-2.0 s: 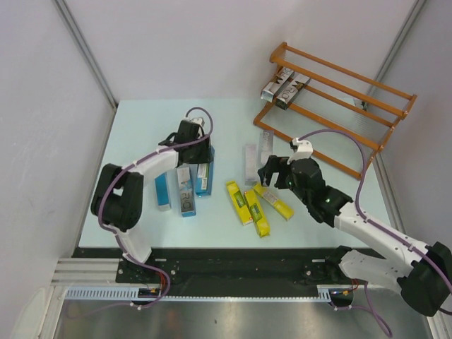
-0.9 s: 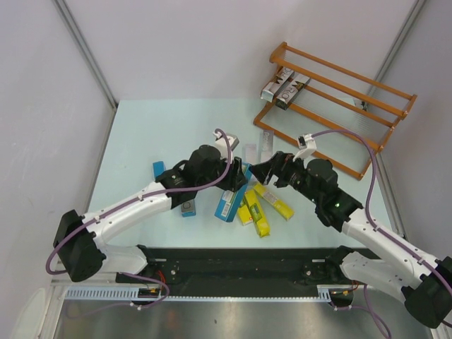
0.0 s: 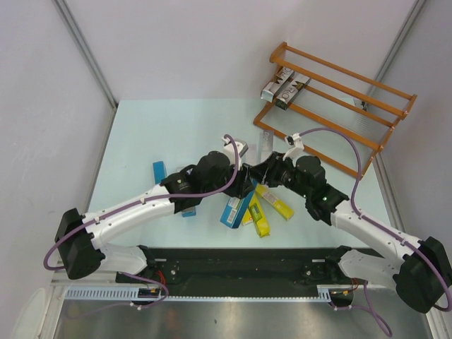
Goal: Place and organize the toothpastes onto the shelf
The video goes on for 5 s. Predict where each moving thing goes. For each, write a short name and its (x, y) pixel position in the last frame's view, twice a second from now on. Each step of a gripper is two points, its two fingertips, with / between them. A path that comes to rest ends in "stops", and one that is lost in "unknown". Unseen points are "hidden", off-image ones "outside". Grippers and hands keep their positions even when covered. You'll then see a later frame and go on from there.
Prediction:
blue toothpaste box with white label: (240, 198) (249, 194) (269, 188) (285, 184) (290, 184) (290, 183) (279, 181) (261, 178) (255, 180) (264, 173) (275, 149)
robot's left gripper: (243, 181)/(254, 187) (235, 176)/(258, 185) (224, 161)/(243, 165) (243, 179)/(249, 181) (262, 192)/(263, 197) (269, 196)/(268, 199) (265, 196)/(264, 198) (238, 187)/(239, 188) (231, 190)/(234, 190) (244, 182)/(247, 180) (259, 156)/(262, 153)
robot's right gripper: (247, 170)/(253, 170) (254, 170)/(260, 170) (287, 166)/(292, 167) (315, 169)/(319, 169) (317, 169)/(321, 168) (318, 169)/(322, 168) (318, 168)/(325, 168) (318, 167)/(327, 169) stops

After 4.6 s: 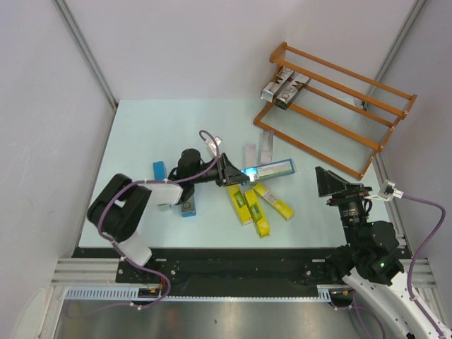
blue toothpaste box with white label: (266, 172) (276, 146) (275, 127) (275, 122) (274, 117) stops
silver toothpaste box: (251, 164) (251, 164) (251, 164) (251, 164) (251, 164) (251, 164) (251, 164) (251, 164) (249, 168) (247, 174) (245, 179)
yellow toothpaste box: (257, 213) (257, 213) (257, 213) (257, 213) (257, 213) (257, 213) (257, 213) (257, 213) (258, 215) (259, 220) (260, 222)
robot's left gripper: (246, 179)/(249, 177) (259, 153)/(263, 150) (262, 137)/(265, 132) (263, 125)/(266, 119) (266, 124)/(268, 119) (268, 123)/(271, 117) (266, 124)/(272, 113) (261, 134)/(271, 120) (260, 137)/(271, 124) (264, 143)/(276, 131) (233, 140)/(252, 137)

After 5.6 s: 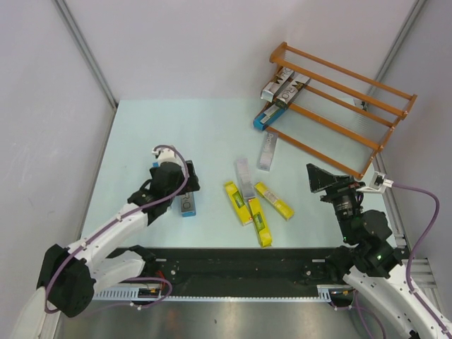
blue and silver toothpaste box: (186, 191) (186, 191) (190, 189) (207, 184) (233, 179) (249, 181) (257, 182) (269, 178) (293, 176) (307, 177) (305, 178)
robot's left gripper: (173, 183)/(196, 178) (174, 200)/(196, 197) (182, 201)/(194, 200) (197, 194)/(209, 195) (223, 191)/(235, 195) (239, 191)/(252, 195) (243, 192)/(255, 197) (222, 174)/(244, 180) (241, 182)/(247, 185) (267, 194)/(269, 200) (276, 193)/(277, 196)
robot's right gripper: (309, 164)/(321, 169) (305, 164)/(317, 169) (297, 162)/(309, 169) (281, 162)/(295, 168) (261, 163)/(273, 169) (251, 164)/(260, 170) (255, 166)/(259, 168) (268, 163)/(271, 164) (308, 165)/(310, 166) (314, 167)/(316, 168) (313, 168)/(315, 169)

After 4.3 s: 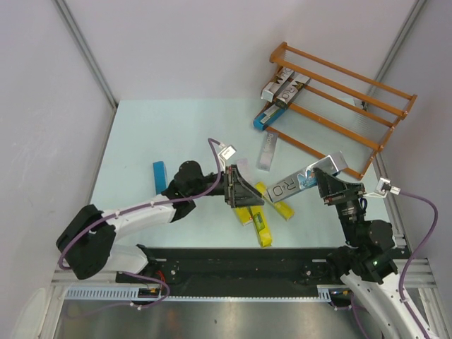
blue and silver toothpaste box: (307, 177) (306, 178) (306, 177) (285, 175) (263, 181) (262, 179) (271, 165) (276, 152) (278, 137) (280, 128) (282, 123)
robot's left gripper: (261, 195)/(264, 200) (273, 193)/(275, 197) (277, 193)/(277, 195) (261, 190)/(261, 191) (239, 197)/(241, 197) (240, 193)/(243, 192) (253, 176)/(257, 174) (259, 162)/(264, 159) (264, 146)/(268, 142) (266, 140)/(271, 135) (271, 136)/(275, 130)

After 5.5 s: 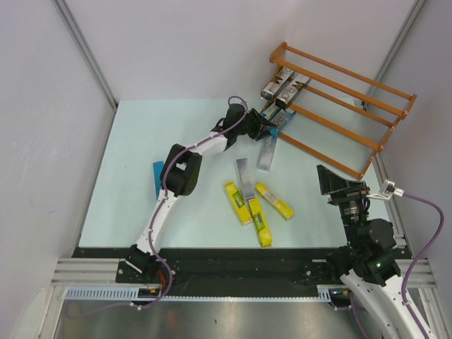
silver toothpaste box: (268, 151) (268, 151) (268, 151) (269, 152) (270, 153) (270, 153) (270, 153) (270, 153) (269, 154) (268, 155) (266, 164)
robot's left gripper: (272, 133)/(276, 127) (269, 134)/(279, 120) (265, 139)/(277, 127) (269, 139)/(274, 133) (278, 135)/(283, 129) (274, 143)/(282, 132) (274, 155)/(286, 148) (257, 162)/(276, 161) (261, 162)/(277, 163) (259, 168)/(270, 170) (251, 176)/(270, 181)

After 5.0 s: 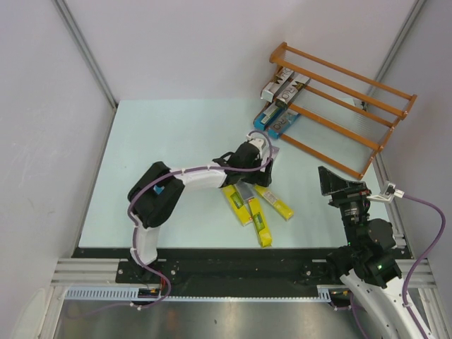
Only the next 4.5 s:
blue toothpaste box: (162, 186) (162, 186) (162, 186) (162, 186) (165, 184) (190, 177) (238, 166) (268, 173) (284, 178) (286, 180)
robot's left gripper: (250, 176)/(270, 181) (227, 166)/(250, 171) (159, 189)/(181, 182) (151, 201)/(172, 190) (166, 199)/(174, 196) (173, 193)/(181, 190) (231, 184)/(237, 184) (266, 185)/(266, 188) (272, 193)/(272, 196) (272, 180)/(275, 189)
robot's right gripper: (321, 166)/(329, 173) (319, 166)/(327, 173) (309, 164)/(318, 171) (308, 165)/(316, 171) (306, 164)/(315, 171) (304, 163)/(313, 171) (285, 163)/(295, 167) (274, 165)/(282, 165) (280, 166)/(285, 163) (284, 167)/(286, 165)

